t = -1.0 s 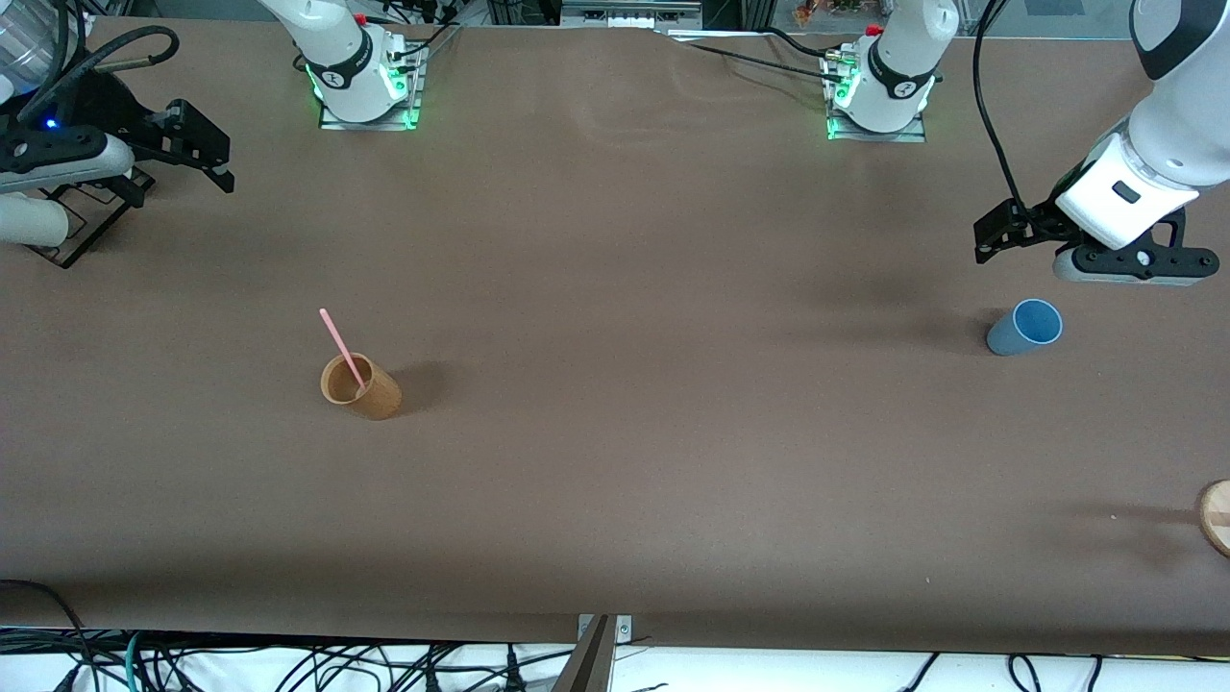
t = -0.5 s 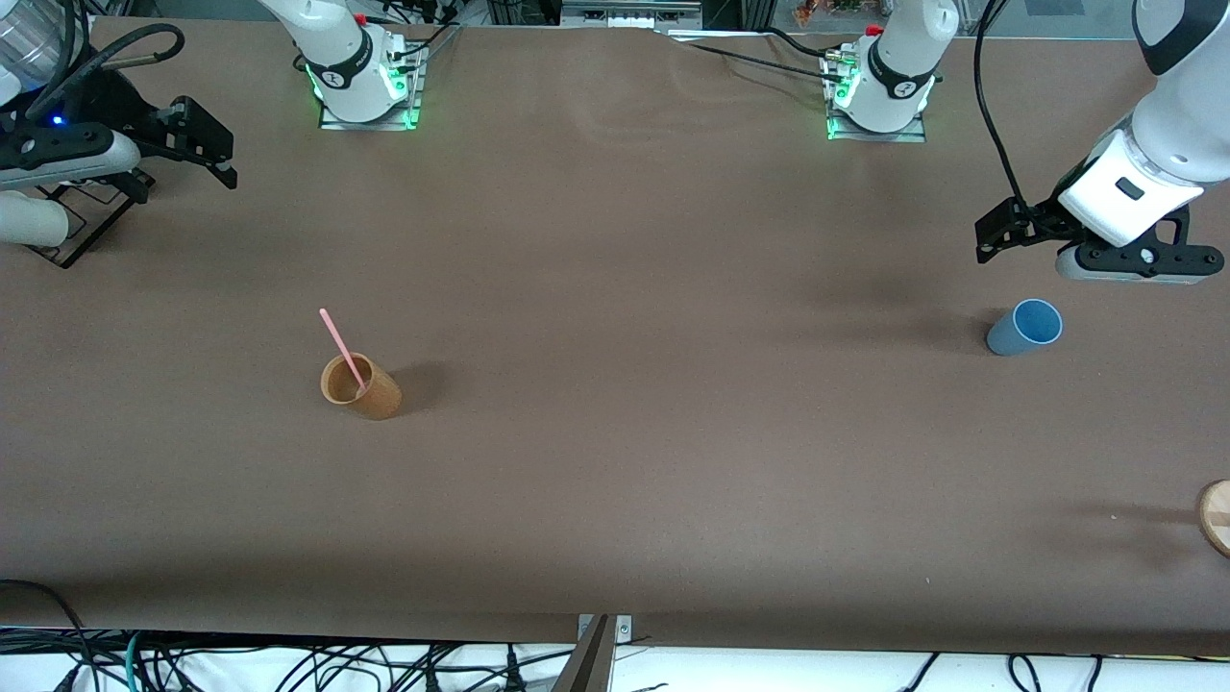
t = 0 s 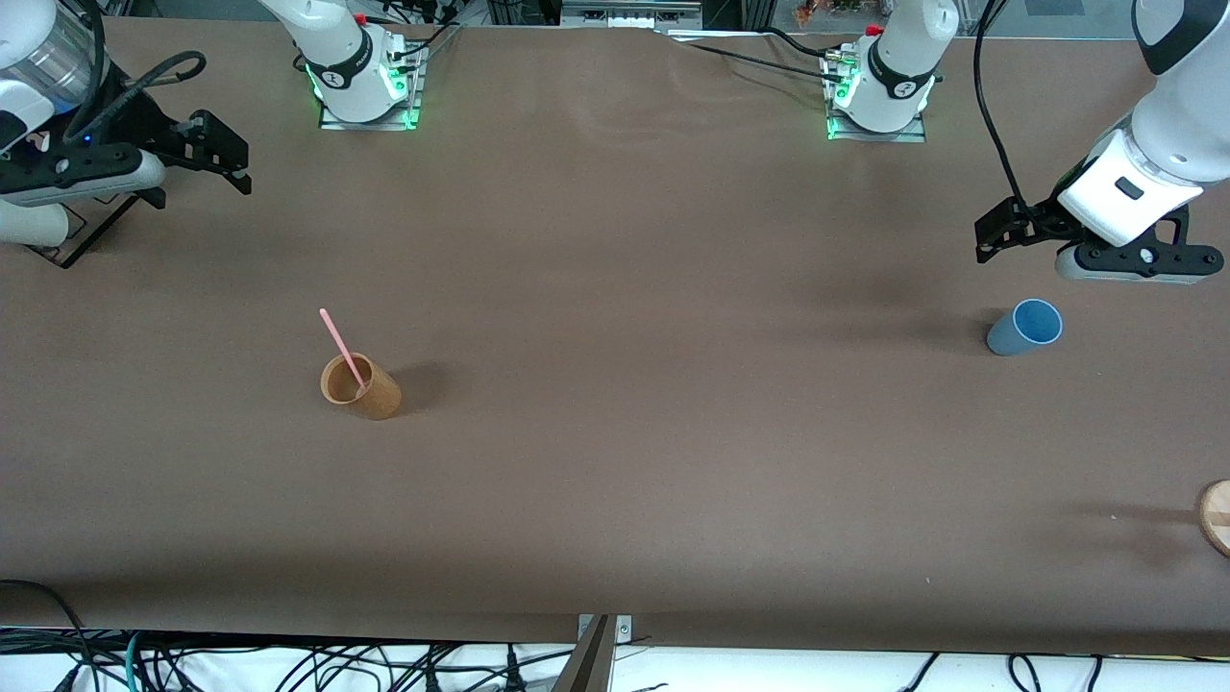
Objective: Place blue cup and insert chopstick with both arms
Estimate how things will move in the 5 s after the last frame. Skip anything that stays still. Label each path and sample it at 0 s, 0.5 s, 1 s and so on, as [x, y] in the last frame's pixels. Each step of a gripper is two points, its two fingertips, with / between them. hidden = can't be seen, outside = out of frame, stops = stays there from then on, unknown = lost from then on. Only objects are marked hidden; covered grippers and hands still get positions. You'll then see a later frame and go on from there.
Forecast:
robot's left gripper: [981, 255]/[1056, 259] [980, 254]/[1056, 258] [980, 254]/[1055, 258] [980, 254]/[1055, 258] [980, 254]/[1055, 258] [981, 254]/[1056, 258] [979, 257]/[1053, 261] [1049, 319]/[1114, 340] [1050, 328]/[1104, 356] [1026, 332]/[1049, 346] [1045, 350]/[1048, 351]
robot's right gripper: [166, 202]/[245, 189] [179, 210]/[255, 197] [175, 205]/[253, 192] [171, 201]/[249, 187] [167, 196]/[247, 180] [174, 196]/[253, 180] [197, 246]/[270, 231] [282, 350]/[338, 337] [314, 345]/[352, 336] [335, 341]/[339, 340] [319, 322]/[324, 321]

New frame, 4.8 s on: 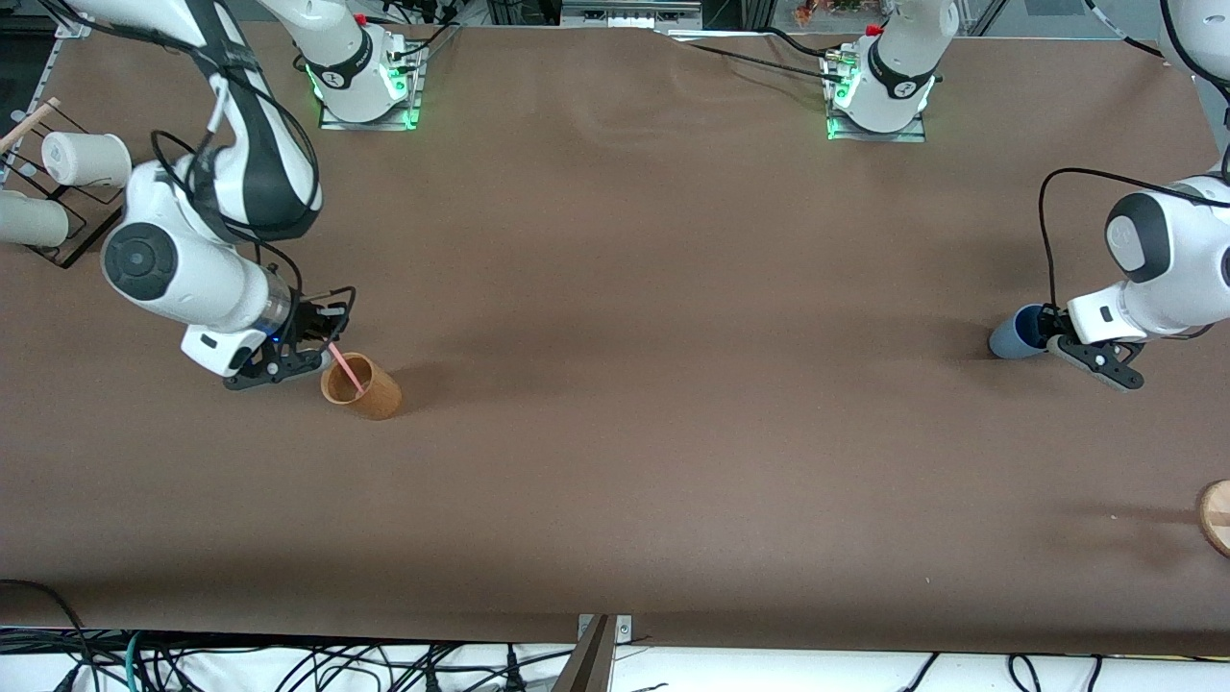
blue cup: [1024, 333] [970, 347] [821, 327] [701, 313] [663, 315] stops
pink chopstick: [344, 365] [319, 313] [300, 272] [324, 264] [366, 283] [400, 289] [458, 272] [557, 260] [627, 275] [639, 280] [651, 285]
robot's left gripper: [1044, 344]/[1046, 346] [1002, 362]/[1005, 364] [850, 341]/[853, 342] [703, 308]/[705, 309] [678, 319]/[681, 319] [664, 317]/[694, 324] [681, 310]/[738, 322] [859, 333]/[926, 350] [991, 338]/[1070, 352] [1007, 307]/[1087, 318] [998, 283]/[1076, 294]
robot's right gripper: [330, 336]/[334, 335] [299, 274]/[305, 273] [271, 224]/[277, 222] [292, 209]/[298, 207] [335, 234]/[341, 232] [362, 247]/[368, 245] [442, 213]/[447, 213] [550, 201]/[556, 202] [650, 232]/[655, 233] stops

